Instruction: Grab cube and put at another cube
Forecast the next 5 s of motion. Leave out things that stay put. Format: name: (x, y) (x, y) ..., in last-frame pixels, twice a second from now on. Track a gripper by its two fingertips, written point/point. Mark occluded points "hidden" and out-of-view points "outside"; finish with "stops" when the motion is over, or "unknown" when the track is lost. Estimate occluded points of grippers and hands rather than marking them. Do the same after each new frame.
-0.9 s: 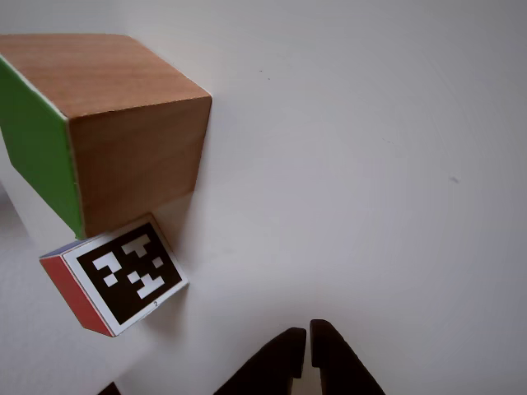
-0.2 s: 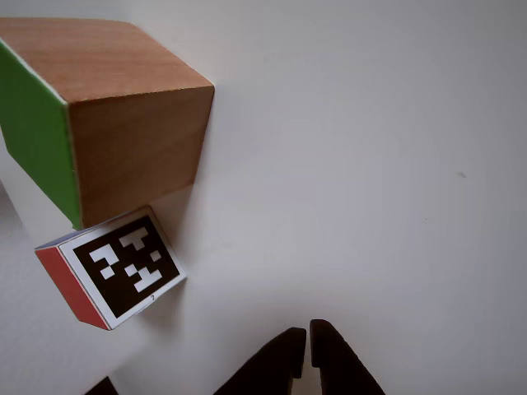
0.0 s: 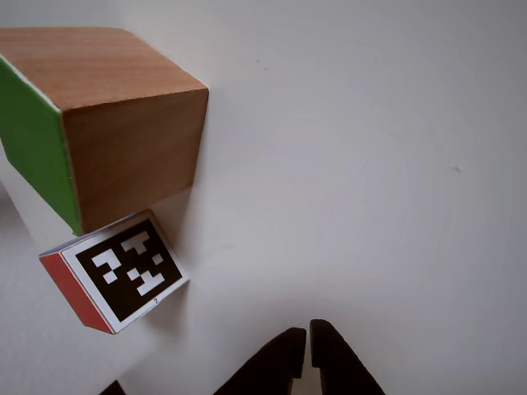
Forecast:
wooden cube with green face: (100, 123) (244, 112) (239, 196) (229, 233) (220, 269) (216, 292) (221, 294) (225, 295) stops
black two-finger gripper: (301, 328)/(315, 320) (242, 314)/(315, 317) (133, 317)/(316, 314) (107, 323)/(316, 315) (81, 330)/(316, 315) (74, 332)/(316, 315) (95, 327)/(317, 315) (117, 323)/(318, 315) (130, 320)/(318, 315) stops

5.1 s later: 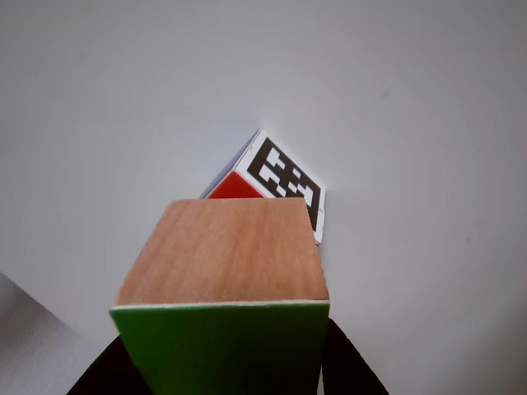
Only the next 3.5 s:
wooden cube with green face: (228, 296) (228, 296) (223, 280) (231, 234) (255, 124) (238, 253) (26, 318) (23, 318)
black two-finger gripper: (130, 320)/(318, 315) (130, 320)/(318, 315) (133, 319)/(316, 314) (103, 324)/(316, 315) (71, 332)/(316, 315) (78, 333)/(315, 319) (296, 327)/(315, 320) (299, 328)/(315, 320)

